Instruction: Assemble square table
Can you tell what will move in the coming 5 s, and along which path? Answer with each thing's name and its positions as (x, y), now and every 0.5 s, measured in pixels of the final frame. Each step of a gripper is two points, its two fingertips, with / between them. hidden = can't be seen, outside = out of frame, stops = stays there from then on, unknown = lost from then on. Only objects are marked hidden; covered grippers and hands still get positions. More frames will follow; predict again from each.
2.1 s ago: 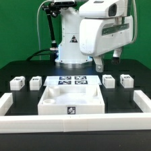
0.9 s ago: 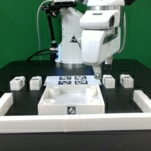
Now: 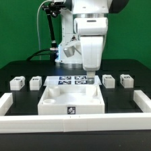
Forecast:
white square tabletop: (72, 100) (72, 100) (72, 100) (71, 100) (70, 100) (69, 101) (72, 101) (79, 102) (90, 104) (105, 105) (111, 105)
gripper: (89, 83)/(88, 76) (84, 84)/(85, 77) (81, 87)/(81, 81) (78, 93)/(79, 85) (78, 92)/(79, 90) (79, 91)/(79, 90) (78, 91)/(78, 90) (82, 92)/(82, 91) (92, 94)/(91, 93) (105, 95)/(105, 94) (111, 95)/(111, 94)

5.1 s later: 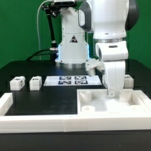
gripper: (111, 95)/(111, 94) (112, 98)/(109, 92) (112, 99)/(108, 91) (116, 85)/(119, 79) (118, 81)/(123, 76) (114, 79)/(129, 75) (116, 79)/(136, 75) (121, 77)/(141, 75) (125, 77)/(145, 74) (123, 76)/(142, 74) (121, 76)/(140, 74)

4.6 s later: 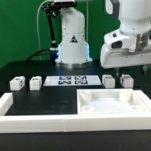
white table leg: (127, 81) (127, 81) (127, 81) (127, 81) (128, 81) (129, 81) (129, 69) (130, 63) (134, 61) (136, 62) (137, 63)
gripper: (122, 76)/(141, 74) (121, 76)/(140, 74) (120, 76)/(138, 74) (119, 79)/(137, 77) (121, 81)/(137, 79) (125, 81)/(133, 80) (124, 71)/(132, 70) (124, 60)/(133, 59) (128, 63)/(137, 62) (132, 60)/(142, 58) (131, 63)/(141, 62)

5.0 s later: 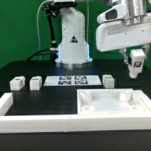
white table leg: (137, 63) (134, 67) (133, 70) (133, 72) (136, 77) (138, 85) (138, 89) (139, 92) (139, 93) stops
gripper: (131, 63)/(141, 62) (131, 63)/(141, 62) (127, 70)/(138, 68) (127, 71)/(138, 70) (131, 75)/(142, 74) (132, 85)/(143, 83) (132, 88)/(143, 86) (132, 92)/(143, 91) (131, 93)/(145, 91) (125, 94)/(150, 90) (125, 82)/outside

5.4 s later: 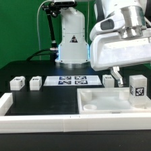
gripper: (126, 85)/outside (128, 87)/outside (126, 88)/outside (131, 87)/(145, 83) (129, 87)/(141, 84) (130, 87)/(143, 85) (135, 86)/(147, 87) (130, 86)/outside (129, 86)/outside (131, 89)/outside (136, 90)/(150, 84)

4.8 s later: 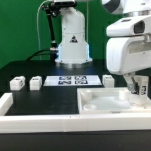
gripper: (135, 89)/outside (135, 90)/(149, 84) (138, 89)/(145, 86) (136, 89)/(145, 86) (133, 89)/(145, 88) (130, 89)/(143, 89) (132, 89)/(143, 89) (128, 89)/(146, 89) (125, 89)/outside (126, 89)/outside (130, 90)/outside

